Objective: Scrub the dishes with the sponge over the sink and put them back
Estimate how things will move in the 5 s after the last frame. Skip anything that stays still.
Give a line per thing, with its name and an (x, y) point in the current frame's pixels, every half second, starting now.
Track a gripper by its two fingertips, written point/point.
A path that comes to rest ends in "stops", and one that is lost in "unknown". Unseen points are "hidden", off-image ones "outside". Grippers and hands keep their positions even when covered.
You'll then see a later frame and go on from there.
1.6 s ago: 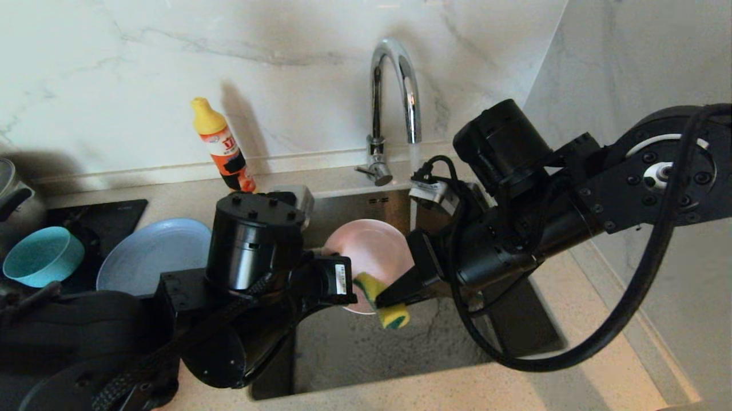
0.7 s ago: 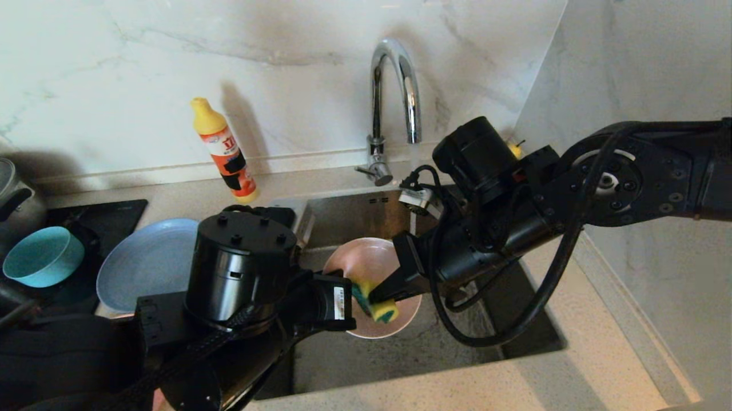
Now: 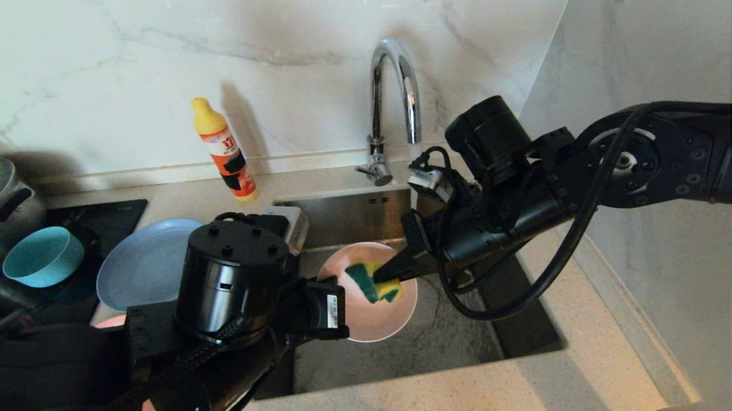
pink bowl: (367, 291) (368, 291) (369, 290) (367, 284) (367, 281) (367, 282) (366, 283) (363, 273) (359, 262) (367, 256) (383, 254)
yellow and green sponge: (373, 283) (383, 280) (393, 276) (388, 301) (369, 304) (383, 281) (396, 259) (451, 252) (507, 245) (541, 250) (560, 263)
robot's left gripper: (330, 280)/(331, 280) (334, 280)/(335, 280) (332, 277)/(333, 277) (331, 268)/(332, 268) (331, 267)/(332, 267) (330, 269)/(331, 269) (329, 272)/(330, 272) (328, 272)/(329, 272) (318, 259)/(319, 259) (348, 258)/(348, 258) (362, 259)/(363, 259)
robot's right gripper: (381, 274)/(382, 275) (387, 269)/(388, 269) (401, 275)/(402, 275) (392, 310)/(393, 310) (369, 302)/(370, 303) (393, 264)/(394, 265) (407, 250)/(408, 251) (434, 242)/(435, 243) (501, 231)/(502, 231) (567, 264)/(567, 264) (577, 271)/(577, 272)

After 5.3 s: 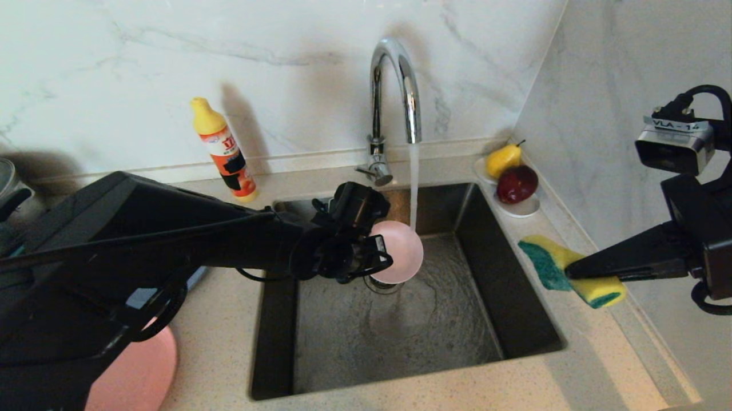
pink bowl: (391, 252) (395, 256) (366, 245) (330, 201) (313, 139) (307, 97) (294, 80) (263, 121) (233, 161) (136, 204) (29, 248)
yellow and green sponge: (571, 271) (573, 276) (574, 283) (571, 286) (568, 289) (551, 275) (551, 277) (556, 279) (560, 281) (558, 285) (555, 289)
robot's left gripper: (363, 256)/(363, 256) (368, 258)/(369, 258) (340, 252)/(340, 252) (294, 208)/(295, 207) (282, 144)/(283, 144) (274, 105)/(275, 105) (263, 90)/(264, 90) (260, 108)/(261, 108) (213, 176)/(214, 176) (68, 207)/(69, 206) outside
robot's right gripper: (574, 271)/(575, 272) (576, 276)/(577, 277) (578, 284)/(578, 284) (574, 286)/(575, 287) (571, 289)/(572, 290) (554, 276)/(555, 277) (554, 278)/(555, 278) (558, 281)/(559, 282) (564, 282)/(564, 282) (560, 284)/(561, 285) (559, 290)/(559, 290)

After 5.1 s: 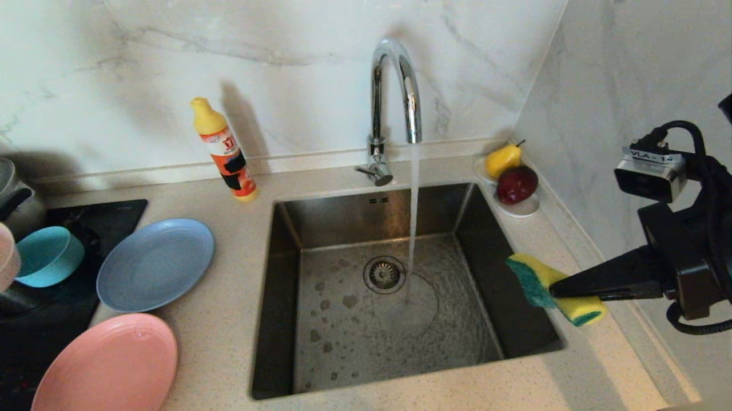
pink bowl: (0, 259) (0, 326) (0, 348) stops
yellow and green sponge: (555, 290) (546, 288) (541, 288) (538, 288) (534, 290) (533, 287) (529, 285) (526, 286) (525, 293) stops
robot's left gripper: outside outside outside outside outside outside outside (21, 294)/(22, 294) (62, 295)/(88, 279) (84, 303)/(126, 273) (91, 298)/(137, 263)
robot's right gripper: (558, 289)/(559, 290) (546, 288)/(547, 289) (544, 288)/(545, 289) (541, 288)/(542, 289) (537, 290)/(538, 291) (536, 287)/(536, 288) (533, 288)/(534, 289) (530, 288)/(531, 288) (528, 294)/(529, 295) stops

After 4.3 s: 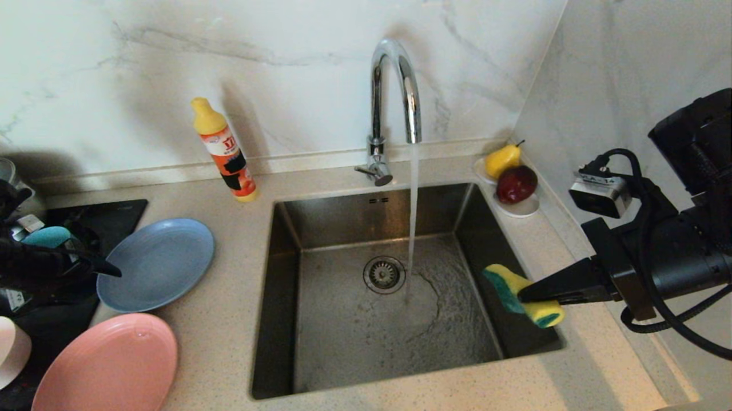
yellow and green sponge: (523, 295) (524, 294) (526, 294) (527, 293) (529, 291) (530, 288) (532, 287) (535, 287) (536, 288) (536, 291) (537, 294)
blue plate: (156, 265) (156, 264) (157, 263) (158, 262) (164, 259) (170, 256) (164, 256) (146, 251) (139, 232) (137, 209) (134, 186)
robot's left gripper: (78, 301)/(116, 274) (88, 300)/(133, 266) (102, 293)/(149, 257) (101, 292)/(150, 257) (102, 296)/(151, 261) (117, 290)/(139, 273) (114, 288)/(115, 287) (91, 280)/(91, 280) (61, 244)/(62, 244) (15, 217)/(17, 217) (13, 193)/(14, 193)
robot's right gripper: (526, 296)/(527, 296) (528, 295)/(529, 296) (528, 294)/(529, 294) (531, 294)/(532, 295) (532, 294)/(533, 294) (531, 291)/(532, 292) (535, 289)/(536, 289) (538, 288)/(539, 289) (539, 289)/(540, 290) (540, 292)/(541, 293) (542, 294)/(543, 295)

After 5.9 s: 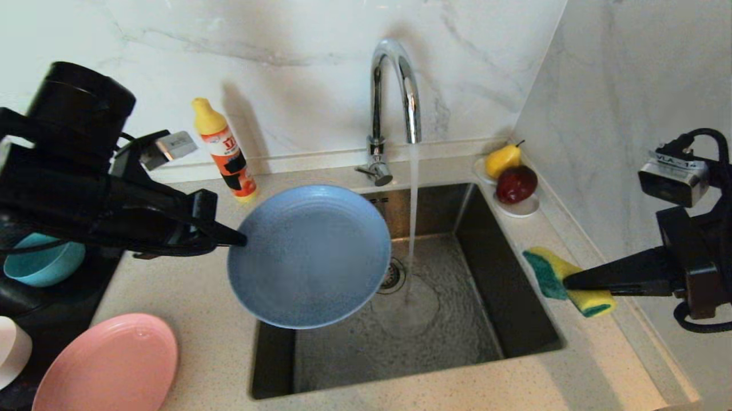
yellow and green sponge: (567, 281) (597, 275) (617, 270) (617, 272) (608, 283) (599, 294) (591, 304) (585, 308) (573, 325) (522, 352) (447, 366)
blue plate: (309, 256) (356, 258) (389, 262) (404, 256) (371, 244) (340, 230) (323, 215) (319, 210) (325, 223) (334, 253) (336, 274)
robot's left gripper: (239, 242)/(239, 242) (303, 248)/(304, 248) (334, 251)/(335, 251) (353, 246)/(354, 246) (329, 245)/(329, 245) (292, 215)/(293, 215) (271, 202)/(272, 202) (266, 195)/(267, 195) (274, 207)/(274, 207) (275, 229)/(276, 230) (266, 249)/(267, 249)
robot's right gripper: (572, 282)/(572, 283) (603, 277)/(604, 277) (621, 270)/(621, 271) (621, 273)/(621, 273) (615, 281)/(615, 282) (603, 296)/(603, 297) (593, 306)/(594, 306) (589, 308)/(589, 308) (581, 318)/(581, 319) (531, 364)/(531, 364) (442, 364)/(443, 364)

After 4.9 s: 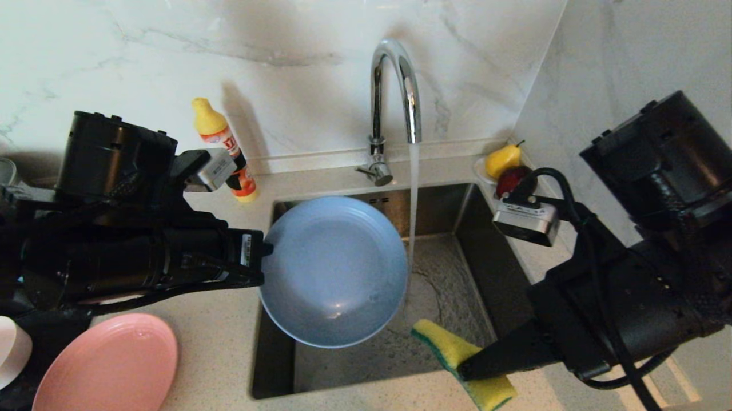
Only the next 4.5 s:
yellow and green sponge: (463, 365) (403, 367) (356, 367) (347, 359) (347, 338) (357, 318) (365, 299) (361, 295) (342, 315) (330, 328)
blue plate: (334, 272) (343, 281) (352, 291) (361, 299) (361, 300) (361, 301) (361, 309) (360, 313) (358, 316) (357, 320)
robot's left gripper: (266, 248)/(267, 248) (270, 255)/(271, 255) (283, 261)/(283, 262) (292, 272)/(293, 272) (295, 268)/(295, 268) (294, 268)/(294, 268) (293, 277)/(293, 277) (292, 280)/(292, 280) stops
robot's right gripper: (466, 368)/(467, 368) (394, 366)/(395, 366) (354, 365)/(356, 364) (345, 359)/(346, 359) (351, 336)/(352, 336) (364, 313)/(365, 313) (372, 294)/(373, 294) (364, 289)/(365, 289) (337, 319)/(338, 319) (332, 328)/(333, 328)

